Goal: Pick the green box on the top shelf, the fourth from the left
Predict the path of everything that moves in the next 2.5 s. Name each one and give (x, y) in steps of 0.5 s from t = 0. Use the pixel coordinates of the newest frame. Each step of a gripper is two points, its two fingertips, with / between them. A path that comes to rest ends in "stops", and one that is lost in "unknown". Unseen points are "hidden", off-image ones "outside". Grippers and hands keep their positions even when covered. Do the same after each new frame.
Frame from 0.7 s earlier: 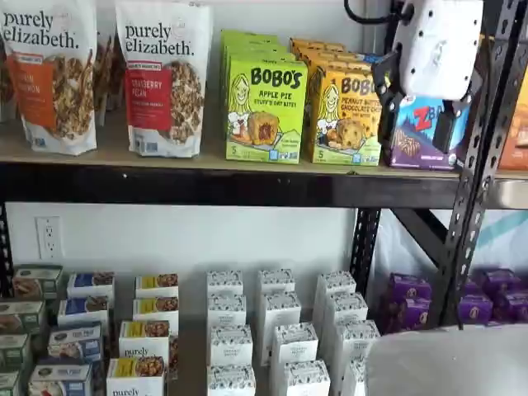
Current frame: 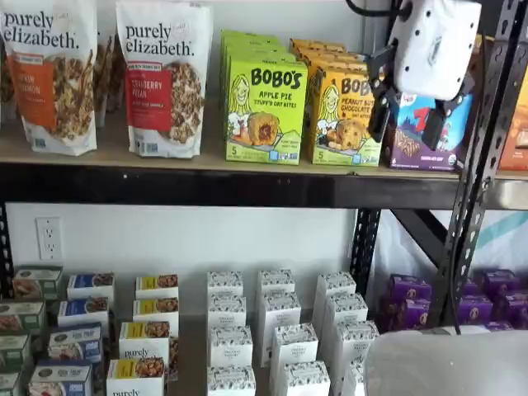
white gripper with black fingers: (375, 140)/(431, 148) (361, 125)/(414, 132) (342, 109)/(395, 117) (320, 99)/(371, 108) (299, 86)/(350, 94) (285, 73)/(335, 81)

